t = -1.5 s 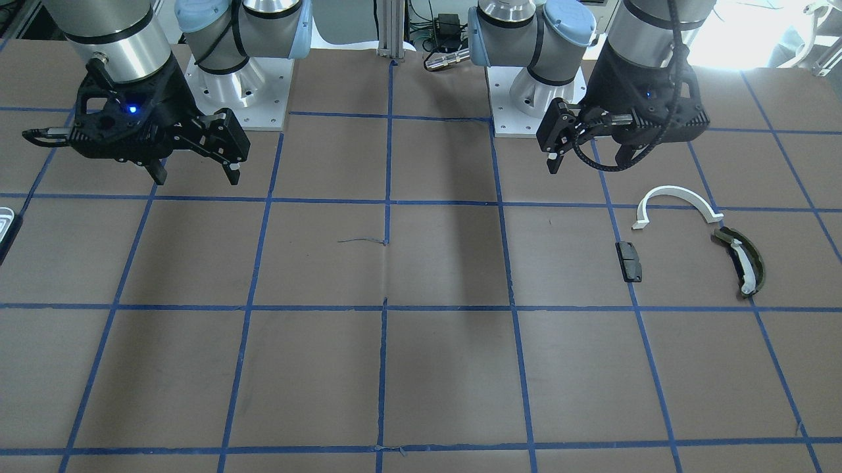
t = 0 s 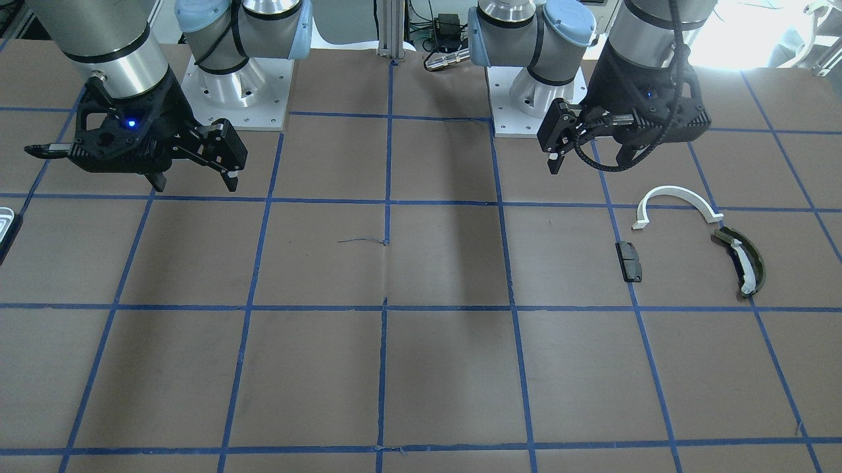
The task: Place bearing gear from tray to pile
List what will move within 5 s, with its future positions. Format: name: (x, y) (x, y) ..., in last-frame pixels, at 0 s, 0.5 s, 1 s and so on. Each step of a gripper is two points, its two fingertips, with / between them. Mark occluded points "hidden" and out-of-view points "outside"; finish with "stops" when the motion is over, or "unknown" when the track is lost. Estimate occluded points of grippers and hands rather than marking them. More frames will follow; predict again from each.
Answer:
robot's right gripper: (231, 187)/(165, 187) (225, 200)/(158, 200) (193, 229)/(121, 225) (99, 261)/(23, 267) outside outside outside outside outside outside outside

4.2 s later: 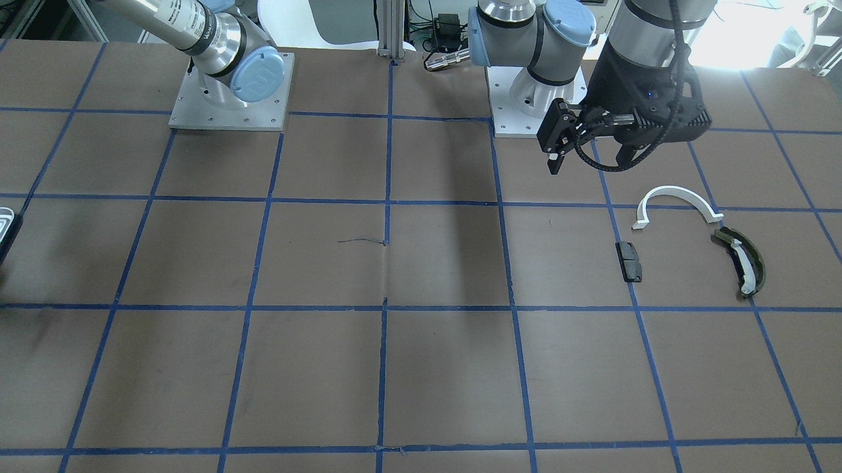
robot's right gripper: outside outside outside outside outside (60, 305)/(46, 316) (230, 299)/(217, 306) (357, 284)/(345, 287) (384, 288)/(370, 291) (330, 291)/(286, 304) (117, 283)/(60, 303)

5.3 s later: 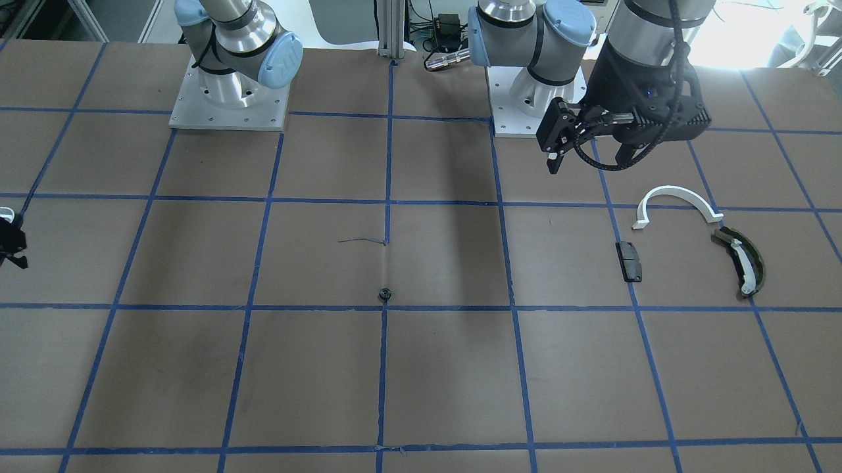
robot's left gripper: (616, 166)/(553, 171) (585, 182)/(525, 185) (473, 243)/(417, 244) (417, 279)/(366, 283) (408, 295)/(361, 299) (405, 297)/(364, 301) (394, 299)/(375, 300) (402, 294)/(390, 294) (503, 291)/(490, 290) (608, 286)/(596, 283) (671, 282)/(659, 279)
robot's right gripper: (21, 267)/outside outside outside outside outside outside outside outside (11, 291)/outside (252, 296)/(236, 298) (383, 300)/(369, 300)

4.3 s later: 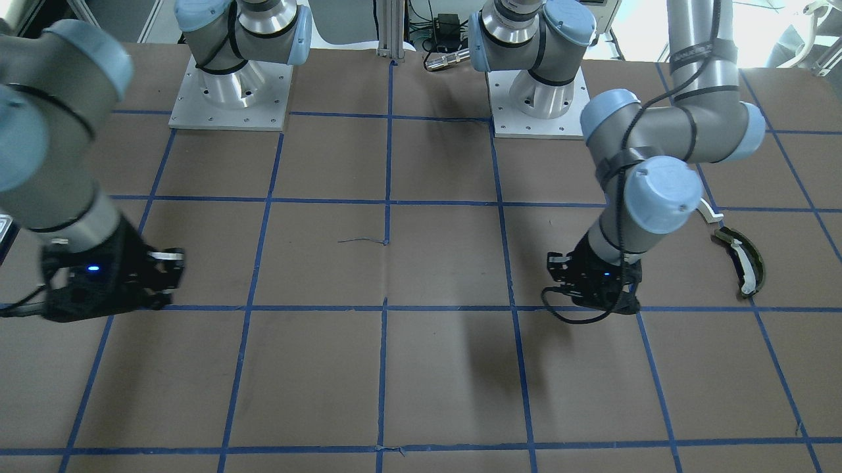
robot's left gripper: (571, 290)/(558, 287) (649, 282)/(637, 280) (686, 280)/(674, 278) (692, 285)/(667, 281) (639, 314)/(596, 308) (508, 314)/(464, 314) (433, 312)/(392, 317) (416, 320)/(390, 324) (412, 325)/(401, 327) (429, 326)/(417, 327) (531, 316)/(518, 316)
robot's right gripper: (152, 298)/(134, 302) (351, 294)/(337, 294) (393, 299)/(378, 299) (398, 294)/(356, 294) (342, 249)/(280, 251) (266, 201)/(196, 206) (249, 187)/(179, 193) stops

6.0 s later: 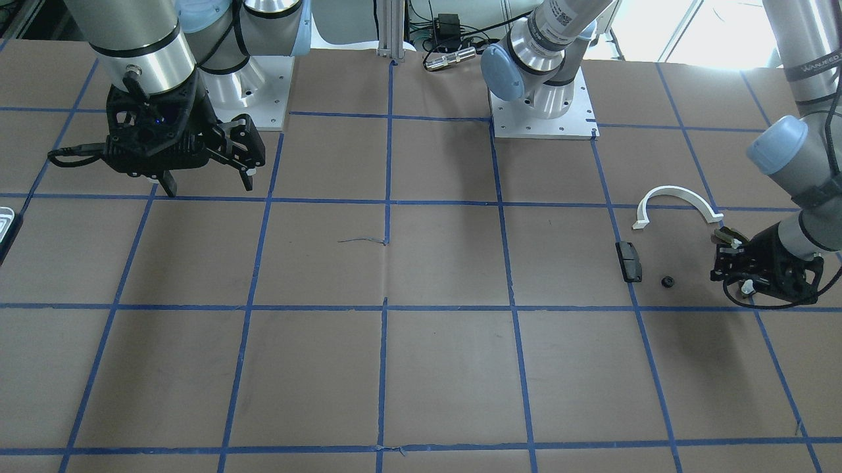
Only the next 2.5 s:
robot's left gripper: (722, 281)/(711, 278) (707, 280)/(697, 277) (705, 288)/(679, 281) (676, 299)/(634, 289) (615, 255)/(553, 245) (612, 189)/(544, 179)

